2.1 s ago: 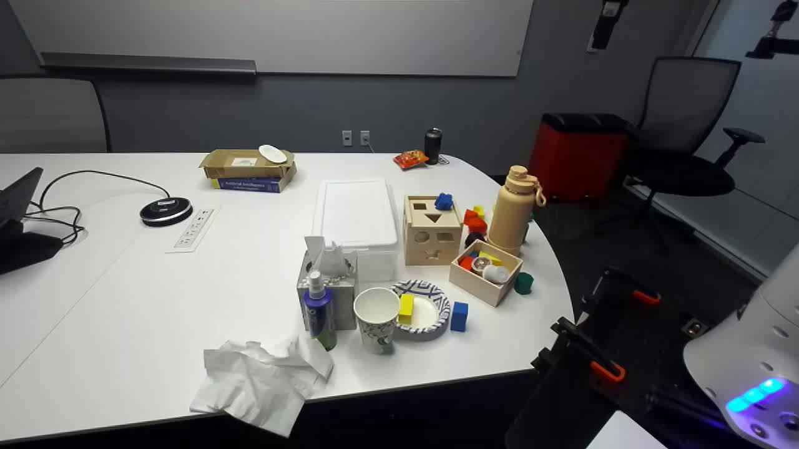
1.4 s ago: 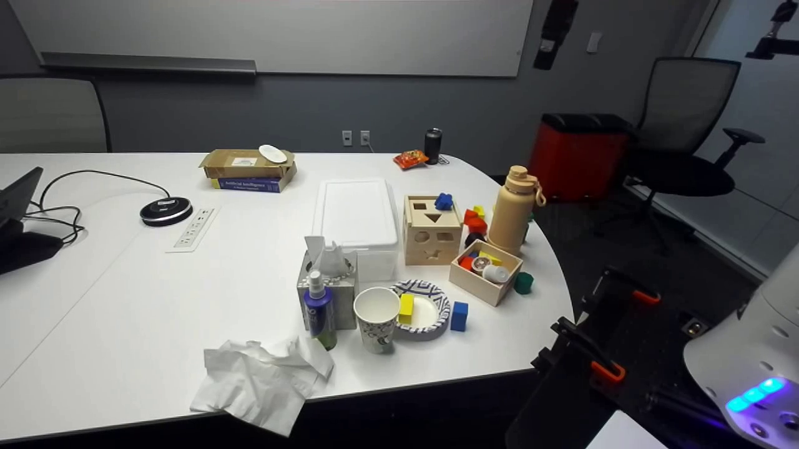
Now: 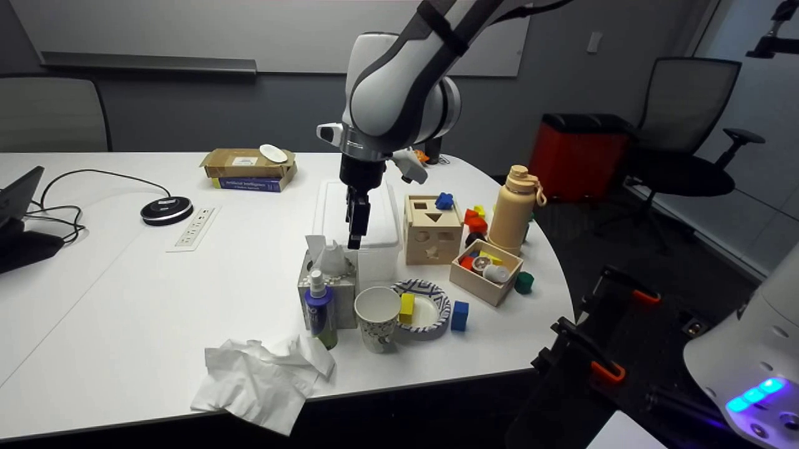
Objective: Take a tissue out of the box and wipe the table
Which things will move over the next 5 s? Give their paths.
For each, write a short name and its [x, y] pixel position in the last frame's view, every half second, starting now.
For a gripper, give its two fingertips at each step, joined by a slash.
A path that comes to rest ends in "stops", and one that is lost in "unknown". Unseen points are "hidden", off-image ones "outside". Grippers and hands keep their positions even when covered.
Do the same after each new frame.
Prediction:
white tissue: [326, 256] [327, 256] [328, 258] [329, 258] [329, 241] [353, 207] [405, 164] [468, 191] [495, 252] [515, 312] [520, 328]
grey patterned tissue box: [328, 291] [328, 291] [328, 291] [328, 291] [329, 285] [335, 283] [348, 290] stops
gripper: [350, 222]/[354, 246] [325, 235]/[328, 259] [318, 252]/[319, 262] [323, 260]/[323, 260] [316, 232]/[316, 232] [323, 163]/[323, 163] [382, 100]/[382, 100] [471, 150]/[471, 150] [495, 233]/[495, 233] [506, 271]/[506, 272] [513, 305]/[514, 305]

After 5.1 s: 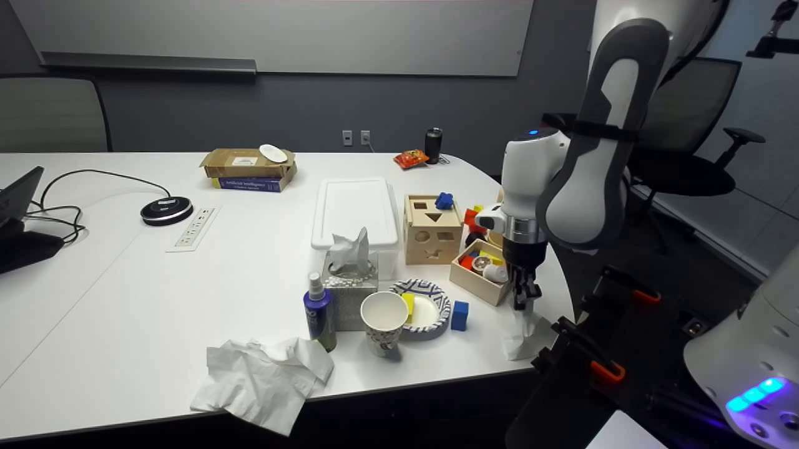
white tissue: [522, 332] [529, 324] [527, 325] [524, 326] [521, 328] [518, 338] [510, 350] [512, 347] [527, 327] [532, 327] [518, 348]
gripper: [518, 306]/[518, 307] [511, 301]/[511, 302] [489, 325]/[489, 325] [489, 324]/[489, 325] [499, 304]/[499, 304] [493, 311]/[494, 311] [479, 334]/[479, 334] [489, 317]/[489, 318] [515, 297]/[515, 297] [514, 299]/[514, 299] [496, 324]/[496, 325]

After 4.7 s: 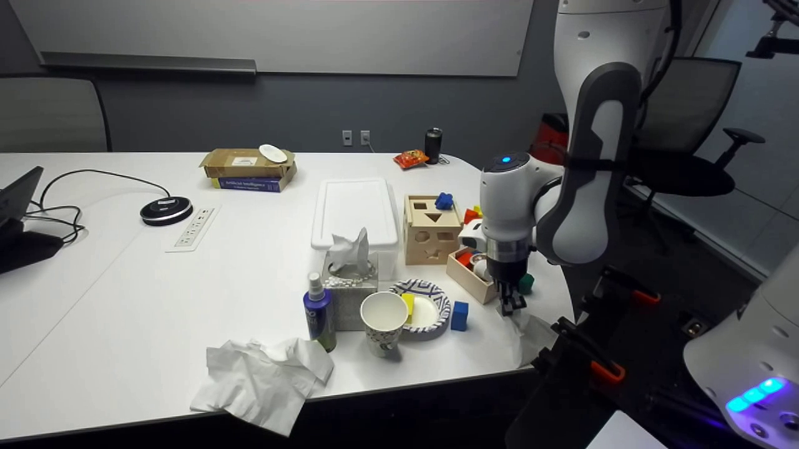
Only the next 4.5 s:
white tissue: [531, 338] [505, 352] [447, 304] [369, 270] [314, 274] [262, 300] [239, 300] [243, 292] [257, 297] [263, 317]
gripper: [506, 311]/[506, 312] [486, 324]/[486, 324] [436, 271]/[437, 271] [349, 219]/[349, 220] [281, 224]/[281, 225] [233, 255]/[233, 255] [207, 268]/[207, 269] [224, 236]/[223, 241] [243, 208]/[234, 235] [267, 168]/[250, 202]

